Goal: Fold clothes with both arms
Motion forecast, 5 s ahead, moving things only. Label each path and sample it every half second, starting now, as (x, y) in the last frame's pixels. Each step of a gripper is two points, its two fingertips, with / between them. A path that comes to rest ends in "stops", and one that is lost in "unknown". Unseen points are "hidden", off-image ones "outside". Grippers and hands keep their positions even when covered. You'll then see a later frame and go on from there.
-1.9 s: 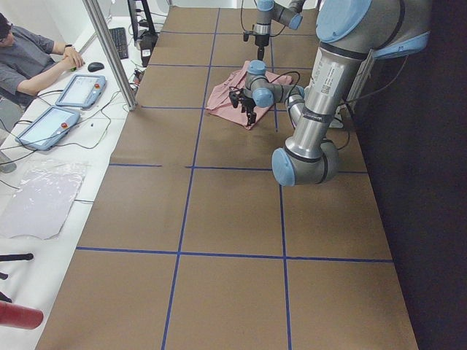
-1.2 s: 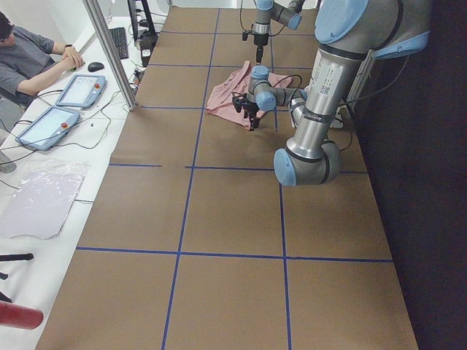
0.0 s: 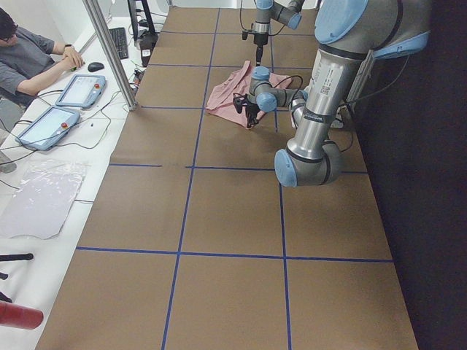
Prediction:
pink shirt: (244, 96) (242, 98) (240, 100) (235, 103) (229, 106) (222, 108) (214, 110) stops
robot's left gripper: (249, 127)/(249, 127) (244, 127)/(244, 126) (228, 127)/(228, 127) (202, 128)/(202, 128) (179, 122)/(179, 122) (166, 119)/(166, 119) (165, 120)/(166, 115) (189, 123)/(187, 107) (227, 128)/(220, 114) (259, 134)/(249, 123) (262, 135)/(252, 125)
robot's right gripper: (258, 69)/(259, 64) (257, 69)/(258, 64) (257, 69)/(258, 64) (256, 68)/(257, 63) (253, 66)/(255, 62) (252, 65)/(253, 61) (249, 65)/(251, 60) stops

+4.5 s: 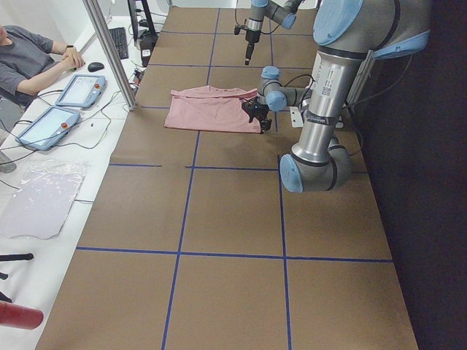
robot's left gripper: (260, 134)/(250, 123) (262, 135)/(252, 125) (260, 135)/(252, 127) (256, 131)/(256, 131) (256, 129)/(256, 129) (256, 126)/(255, 125) stops
robot's right gripper: (247, 66)/(249, 61) (246, 66)/(248, 61) (246, 65)/(248, 60) (246, 65)/(248, 60) (246, 65)/(248, 60) (244, 73)/(248, 68) (241, 88)/(249, 82) (247, 94)/(255, 86) (249, 97)/(257, 89) (249, 99)/(256, 91) (249, 98)/(255, 93)

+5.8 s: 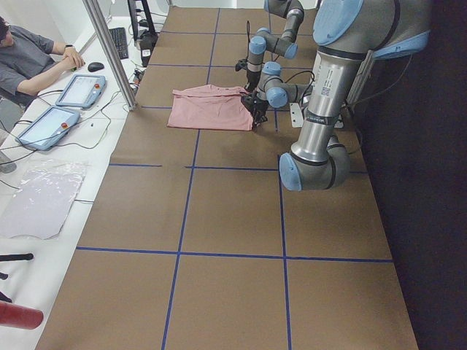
pink shirt: (212, 108) (213, 108) (214, 107) (231, 107) (233, 107) (227, 109) (220, 110) (215, 109) (212, 108) (210, 106) (209, 105)
robot's left gripper: (254, 126)/(254, 126) (255, 123)/(255, 123) (259, 117)/(259, 116) (276, 109)/(276, 109) (269, 111)/(269, 111) (251, 113)/(251, 113) (233, 113)/(233, 113) (196, 120)/(194, 116) (185, 124)/(180, 109) (179, 124)/(175, 109) (172, 127)/(171, 111)
robot's right gripper: (250, 96)/(251, 96) (250, 94)/(250, 94) (253, 90)/(253, 90) (268, 86)/(268, 85) (261, 85)/(261, 85) (249, 85)/(250, 84) (226, 86)/(226, 86) (199, 91)/(199, 91) (184, 86)/(192, 83) (174, 78)/(183, 72) (185, 79)/(192, 71)

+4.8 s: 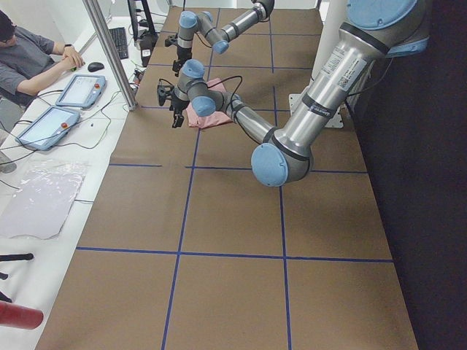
robot's left gripper: (173, 127)/(171, 112) (175, 125)/(174, 109) (177, 125)/(175, 108) (177, 126)/(175, 109) (178, 128)/(176, 111) (178, 128)/(176, 111) (177, 127)/(175, 110) (175, 126)/(177, 108) (166, 161)/(173, 143) (165, 214)/(179, 193) (184, 252)/(195, 227)
robot's right gripper: (179, 78)/(187, 71) (193, 80)/(198, 71) (205, 88)/(205, 77) (210, 93)/(208, 81) (207, 94)/(204, 81) (191, 89)/(190, 77) (177, 67)/(176, 56) (189, 32)/(187, 24) (205, 8)/(203, 2) outside outside

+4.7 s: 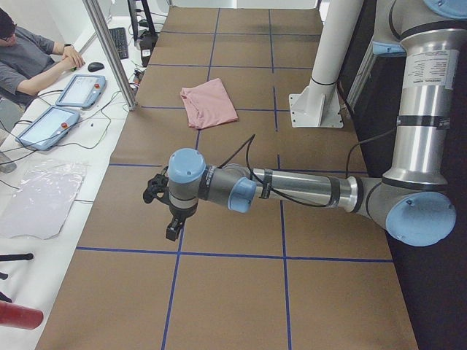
robot's left gripper: (174, 234)/(187, 211) (185, 257)/(196, 232) (185, 261)/(196, 236) (186, 261)/(196, 236) (186, 261)/(196, 236) (189, 263)/(195, 237) (190, 263)/(195, 237) (190, 263)/(195, 237) (190, 262)/(195, 236) (191, 257)/(196, 231) (192, 258)/(197, 232)
robot's right gripper: outside outside (225, 2)/outside (221, 10)/(223, 5) (223, 15)/(224, 9) (223, 14)/(224, 10) (227, 8)/(227, 4) (232, 4)/outside stops

